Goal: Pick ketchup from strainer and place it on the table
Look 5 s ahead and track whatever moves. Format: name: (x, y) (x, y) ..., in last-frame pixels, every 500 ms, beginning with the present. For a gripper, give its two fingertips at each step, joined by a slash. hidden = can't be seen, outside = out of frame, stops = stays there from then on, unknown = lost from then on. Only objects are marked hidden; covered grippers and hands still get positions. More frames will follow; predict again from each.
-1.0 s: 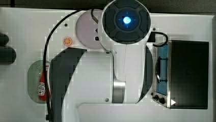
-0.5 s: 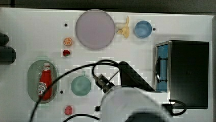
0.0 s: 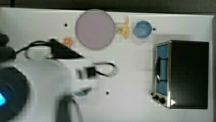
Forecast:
red ketchup bottle: hidden (45, 83) (45, 83) (46, 83) (47, 83) (46, 82) (44, 84) (51, 72) (59, 62) hidden (133, 69)
gripper: (85, 79)/(63, 65) (50, 87)/(31, 83) (34, 82)/(15, 82) (46, 84)/(30, 83) (49, 89)/(35, 86) (49, 87)/(39, 85) (47, 89)/(36, 87) (41, 83)/(28, 81) (78, 63)/(66, 59) (130, 70)/(120, 64) (131, 76)/(122, 70)

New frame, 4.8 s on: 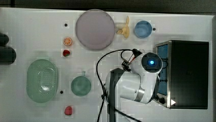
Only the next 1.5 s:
gripper: (136, 76)/(126, 70) (121, 76)/(112, 72) (121, 76)/(108, 71) (124, 70)/(109, 62)

